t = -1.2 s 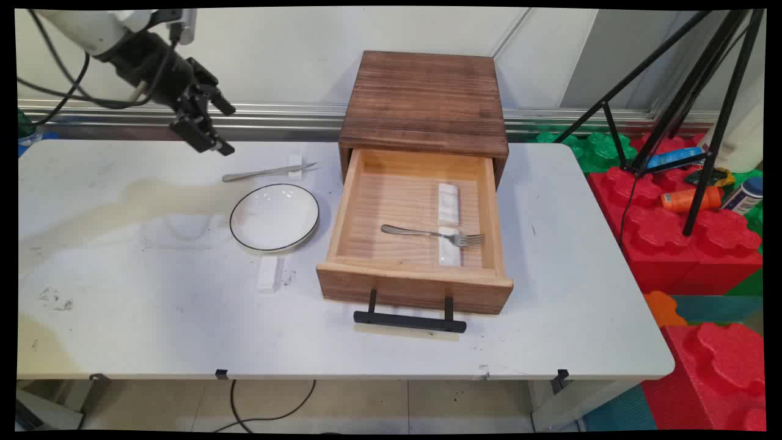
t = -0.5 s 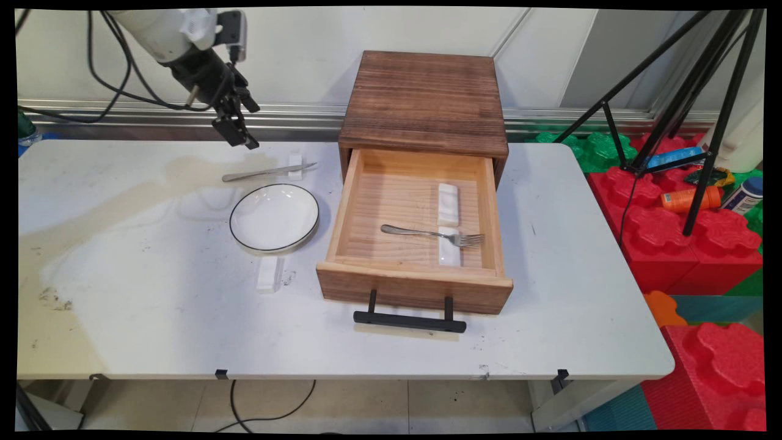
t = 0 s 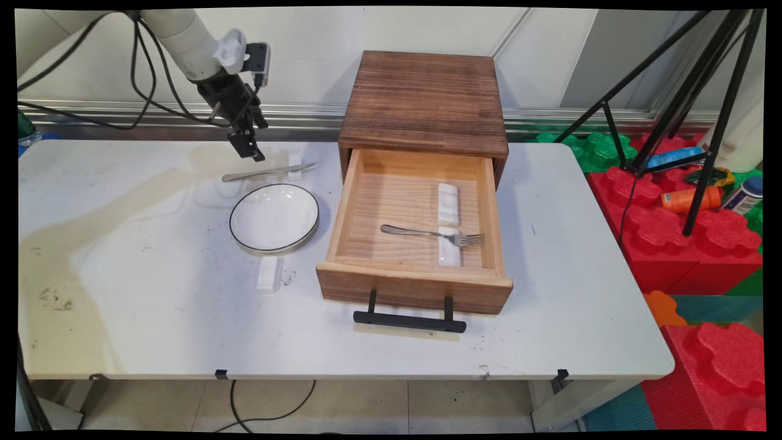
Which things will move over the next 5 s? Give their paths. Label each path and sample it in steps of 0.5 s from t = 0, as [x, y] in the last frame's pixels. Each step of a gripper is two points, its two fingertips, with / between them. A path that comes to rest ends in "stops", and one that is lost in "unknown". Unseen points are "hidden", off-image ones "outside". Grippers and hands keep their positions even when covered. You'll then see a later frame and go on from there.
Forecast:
silver table knife: [269, 172] [269, 172] [269, 172] [269, 172] [270, 169] [269, 147] [270, 124] [292, 103] [338, 107] [375, 125] [405, 145]
robot gripper: [260, 159]/[264, 126] [262, 168]/[267, 137] [264, 175]/[270, 147] [269, 178]/[272, 159] [271, 173]/[272, 166] [270, 151]/[271, 144] [271, 128]/[272, 121] [293, 108]/[294, 100] [339, 113]/[340, 105] [375, 131]/[378, 124] [406, 151]/[408, 143]

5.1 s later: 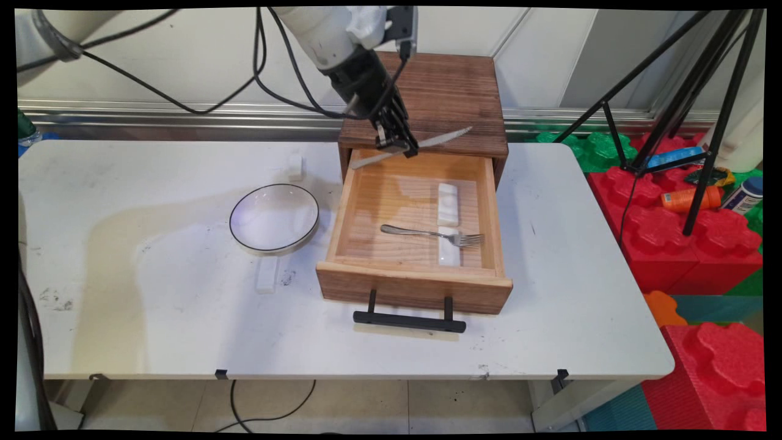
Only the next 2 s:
silver table knife: [409, 148] [418, 167] [417, 183] [414, 196] [414, 210]
robot gripper: [411, 154]/[412, 145] [417, 173]/[419, 165] [416, 189]/[417, 181] [415, 200]/[417, 187] [418, 211]/[420, 181]

